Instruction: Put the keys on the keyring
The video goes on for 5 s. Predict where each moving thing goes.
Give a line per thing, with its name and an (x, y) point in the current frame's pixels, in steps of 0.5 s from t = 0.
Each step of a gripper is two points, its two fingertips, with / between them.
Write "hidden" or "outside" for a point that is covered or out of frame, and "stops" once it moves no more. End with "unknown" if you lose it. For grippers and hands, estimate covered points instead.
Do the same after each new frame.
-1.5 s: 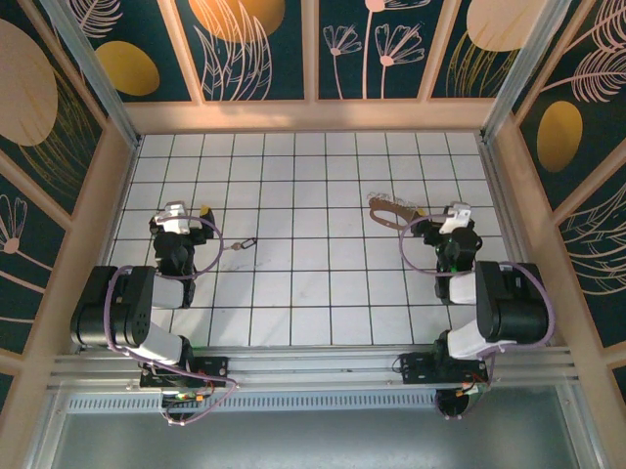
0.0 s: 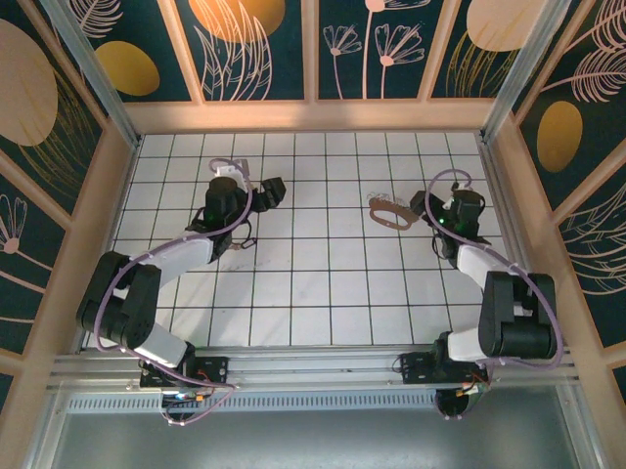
metal keyring plate with small rings: (393, 212) (393, 212) (393, 212) (389, 213) (369, 217) (340, 224) (318, 226) stops
robot's left gripper: (253, 186)/(279, 181) (249, 178)/(277, 171) (245, 176)/(273, 168) (241, 175)/(270, 167) (239, 176)/(268, 168) (235, 173)/(264, 164) (231, 172)/(260, 164) (231, 173)/(260, 165) (220, 183)/(249, 169) (215, 211)/(243, 192) (225, 223)/(235, 203)
robot's right gripper: (418, 197)/(438, 210) (386, 187)/(404, 197) (363, 201)/(381, 208) (359, 199)/(377, 207) (340, 206)/(358, 212) (302, 219)/(320, 224) (287, 217)/(305, 224) (284, 216)/(302, 223) (285, 210)/(305, 214) (299, 209)/(329, 210) (308, 218)/(335, 217)

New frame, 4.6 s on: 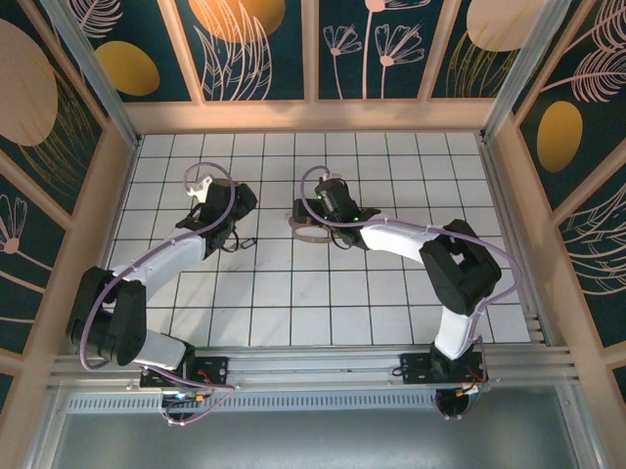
robot's left gripper: (216, 213)/(243, 194) (227, 226)/(233, 208) (234, 238)/(236, 224) (238, 240)/(239, 227) (237, 243)/(239, 232) (240, 239)/(240, 239) (245, 220)/(245, 220) (236, 236)/(244, 213) (236, 245)/(245, 221) (236, 247)/(243, 227) (223, 235)/(236, 219)
robot's right gripper: (301, 207)/(332, 207) (308, 218)/(333, 218) (305, 218)/(328, 218) stops

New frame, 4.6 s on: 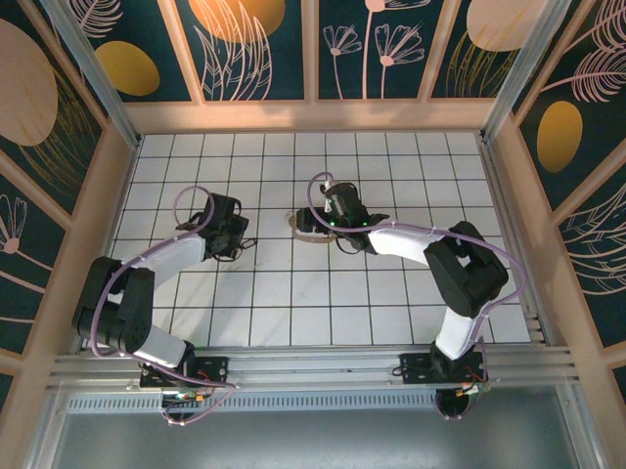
key with black tag: (241, 244) (241, 244) (243, 247) (246, 249) (284, 261) (308, 264) stops
robot's left gripper: (235, 244)/(242, 226) (224, 236)/(237, 221) (235, 236)/(248, 225) (253, 240)/(266, 230) (290, 252)/(304, 243) (310, 246)/(328, 237) (275, 190)/(300, 177) (272, 196)/(297, 183) (281, 204)/(304, 188) (297, 219)/(317, 202) (300, 222)/(321, 205)
robot's right gripper: (302, 217)/(326, 216) (302, 218)/(326, 216) (318, 215)/(342, 215) (330, 212)/(354, 212) (338, 212)/(363, 213) (354, 206)/(379, 210) (353, 218)/(376, 223) (334, 228)/(356, 233) (334, 220)/(357, 225) (345, 220)/(367, 225) (347, 222)/(365, 225)

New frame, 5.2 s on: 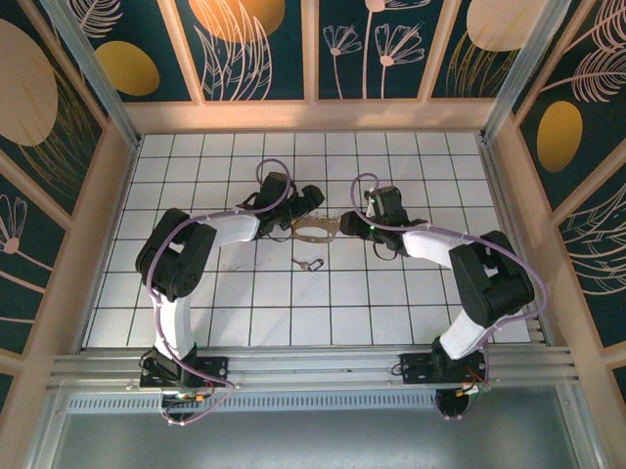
robot's left gripper: (297, 214)/(319, 198) (293, 202)/(315, 188) (294, 186)/(316, 171) (289, 184)/(311, 168) (286, 183)/(309, 167) (284, 183)/(308, 168) stops
robot's right gripper: (344, 223)/(362, 226) (338, 228)/(356, 231) (331, 223)/(347, 225) (323, 219)/(340, 221) (321, 216)/(336, 218) (328, 215)/(341, 216) (330, 223)/(339, 222) (325, 227)/(346, 224) (319, 231)/(337, 229) (315, 223)/(333, 221) (321, 214)/(339, 213)

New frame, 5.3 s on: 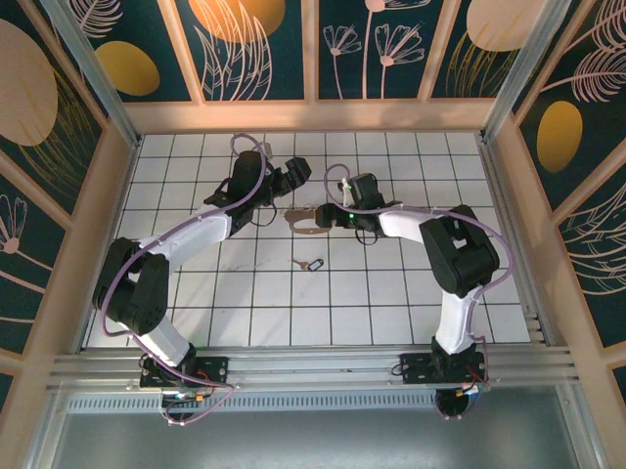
metal keyring plate with small rings: (309, 219) (309, 219) (309, 219) (309, 219) (309, 219) (309, 219) (309, 221) (309, 227) (308, 234) (305, 229) (302, 234)
robot's left gripper: (281, 181)/(305, 167) (281, 181)/(305, 167) (281, 181)/(305, 167) (281, 181)/(305, 167) (281, 181)/(305, 167) (281, 181)/(305, 167) (281, 181)/(305, 167) (275, 178)/(300, 165) (267, 189)/(293, 176) (269, 188)/(296, 176) (272, 192)/(299, 181)
robot's right gripper: (320, 217)/(345, 216) (322, 219)/(338, 219) (321, 218)/(336, 218) (324, 214)/(338, 214) (328, 214)/(340, 212) (331, 215)/(340, 213) (335, 211)/(335, 211) (333, 202)/(333, 202) (335, 227)/(335, 227) (328, 221)/(328, 221) (331, 235)/(331, 235)

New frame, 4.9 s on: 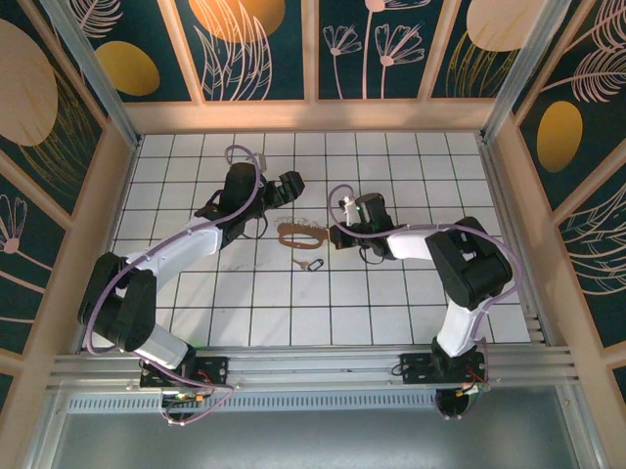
robot's right gripper: (331, 233)/(331, 233) (326, 237)/(335, 236) (325, 229)/(340, 229) (322, 239)/(338, 239) (318, 234)/(333, 234) (320, 242)/(334, 242) (314, 241)/(327, 240) (309, 240)/(323, 239) (316, 239)/(330, 238) (321, 239)/(335, 238) (320, 233)/(331, 232)

